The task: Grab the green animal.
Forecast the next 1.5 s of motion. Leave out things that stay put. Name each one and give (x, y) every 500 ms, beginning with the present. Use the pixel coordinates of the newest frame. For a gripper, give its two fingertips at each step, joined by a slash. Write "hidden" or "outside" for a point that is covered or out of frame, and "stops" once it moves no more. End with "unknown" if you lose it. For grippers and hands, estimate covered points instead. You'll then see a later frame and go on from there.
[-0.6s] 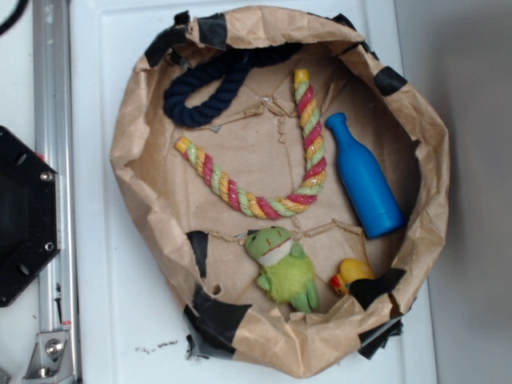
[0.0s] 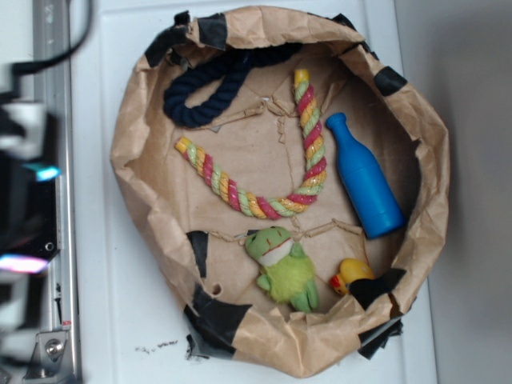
green plush frog: (283, 268) (283, 268) (285, 270) (294, 274)
black robot gripper: outside (201, 235)/(255, 197) (248, 272)/(308, 244) (268, 280)/(304, 256)

